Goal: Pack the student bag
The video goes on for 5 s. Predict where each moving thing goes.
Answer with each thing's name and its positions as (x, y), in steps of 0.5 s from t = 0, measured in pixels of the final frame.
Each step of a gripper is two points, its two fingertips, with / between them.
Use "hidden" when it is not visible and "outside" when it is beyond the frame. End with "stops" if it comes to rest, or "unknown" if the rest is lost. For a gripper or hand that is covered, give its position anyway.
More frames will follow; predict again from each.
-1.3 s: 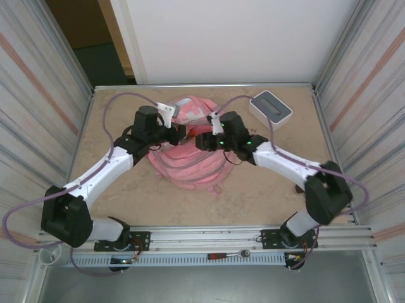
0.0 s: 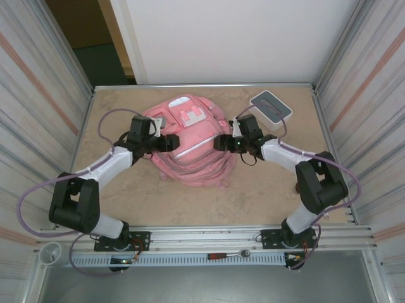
robot's left gripper: (169, 142)/(180, 142) (190, 158)/(201, 160) (186, 154)/(196, 155) (192, 154)/(196, 154) (192, 156)/(193, 156) (192, 155)/(193, 155) (190, 158)/(191, 158) stops
robot's right gripper: (215, 144)/(227, 145) (220, 118)/(232, 119) (221, 142)/(235, 140) (222, 150)/(243, 144) (212, 145)/(228, 146) (208, 134)/(223, 132) (201, 162)/(220, 157) (196, 166)/(217, 163) (199, 166)/(219, 164) (205, 166)/(220, 165) (205, 167)/(212, 166)

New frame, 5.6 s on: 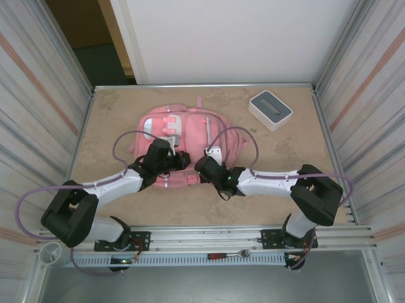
pink backpack: (187, 146) (187, 145) (187, 144) (182, 138) (181, 138) (181, 138) (181, 138) (181, 138) (181, 138) (180, 137) (179, 135)
robot's left gripper: (190, 158)/(191, 158) (188, 158)/(188, 158) (187, 157)/(187, 157) (179, 150)/(179, 150) (179, 150)/(179, 150) (179, 150)/(179, 150) (179, 150)/(179, 150) (179, 149)/(179, 149) (179, 149)/(179, 149) (179, 149)/(179, 149) (169, 144)/(172, 144)
robot's right gripper: (207, 166)/(208, 166) (217, 164)/(217, 164) (219, 164)/(219, 164) (230, 158)/(230, 158) (220, 160)/(230, 155) (215, 156)/(221, 150) (217, 155)/(217, 154) (215, 160)/(220, 155) (213, 159)/(218, 152) (214, 154)/(215, 153) (207, 160)/(207, 160)

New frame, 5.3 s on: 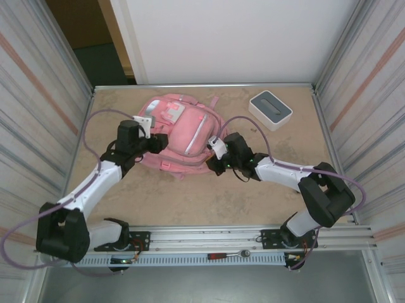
robot's left gripper: (157, 136)/(167, 137) (168, 136)/(179, 141) (166, 136)/(177, 141) (166, 137)/(177, 142) (165, 138)/(176, 143) (165, 138)/(176, 143) (184, 145)/(192, 157) (194, 148)/(197, 160) (196, 150)/(197, 152) (184, 153)/(185, 156) (192, 150)/(197, 162)
robot's right gripper: (206, 161)/(207, 160) (209, 154)/(215, 146) (206, 158)/(211, 150) (206, 157)/(209, 153) (202, 157)/(204, 154) (205, 157)/(205, 156) (205, 156)/(205, 156) (204, 155)/(204, 155) (207, 152)/(207, 152) (209, 146)/(209, 146) (206, 149)/(206, 149)

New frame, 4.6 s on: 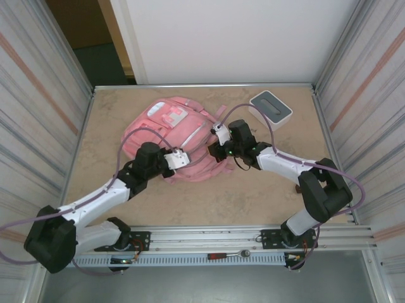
pink backpack: (177, 139) (178, 142) (180, 145) (179, 147) (179, 150) (182, 153) (182, 153) (191, 153) stops
robot's left gripper: (181, 152)/(183, 158) (194, 149)/(198, 160) (191, 155)/(191, 157) (183, 149)/(188, 161) (196, 151)/(197, 153) (192, 158)/(193, 160) (195, 159)/(196, 161) (207, 159)/(207, 161) (203, 147)/(206, 161) (125, 127)/(149, 133) (117, 132)/(139, 133)
robot's right gripper: (209, 147)/(209, 147) (205, 149)/(205, 149) (213, 149)/(213, 149) (211, 146)/(211, 146) (209, 151)/(209, 151) (213, 147)/(213, 147) (214, 148)/(216, 147) (238, 142)/(246, 141) (253, 133)/(267, 131) (271, 146)/(291, 148) (275, 140)/(295, 143)

